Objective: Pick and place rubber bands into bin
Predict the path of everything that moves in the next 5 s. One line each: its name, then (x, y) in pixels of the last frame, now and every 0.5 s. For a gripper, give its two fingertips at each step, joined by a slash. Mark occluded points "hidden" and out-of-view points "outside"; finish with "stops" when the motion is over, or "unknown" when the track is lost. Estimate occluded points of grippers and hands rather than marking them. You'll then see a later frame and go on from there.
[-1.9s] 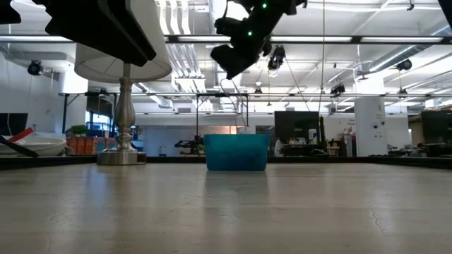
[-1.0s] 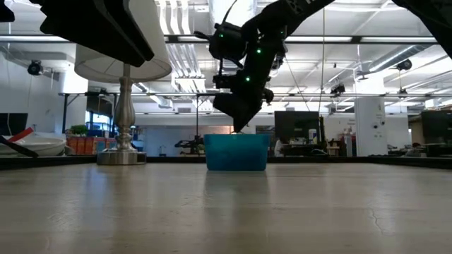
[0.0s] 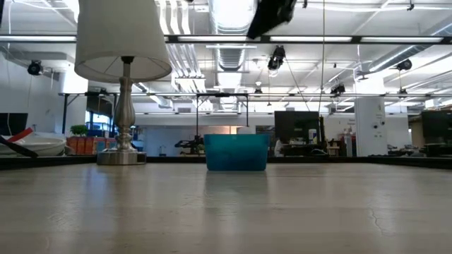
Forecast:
robot's left gripper: (190, 4)/(189, 3) outside outside outside outside outside outside (95, 7)/(84, 5) (96, 11)/(86, 9) (96, 12)/(86, 9) (105, 42)/(96, 42)
robot's right gripper: (247, 47)/(249, 48) outside outside outside outside outside outside outside (408, 1)/(398, 6) (382, 29)/(375, 33) (367, 53)/(362, 56)

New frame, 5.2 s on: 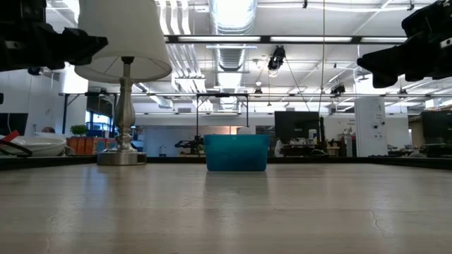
robot's left gripper: (107, 49)/(98, 49) (106, 64)/(96, 65) stops
robot's right gripper: (362, 60)/(358, 62) (360, 69)/(356, 71) (359, 72)/(355, 75) stops

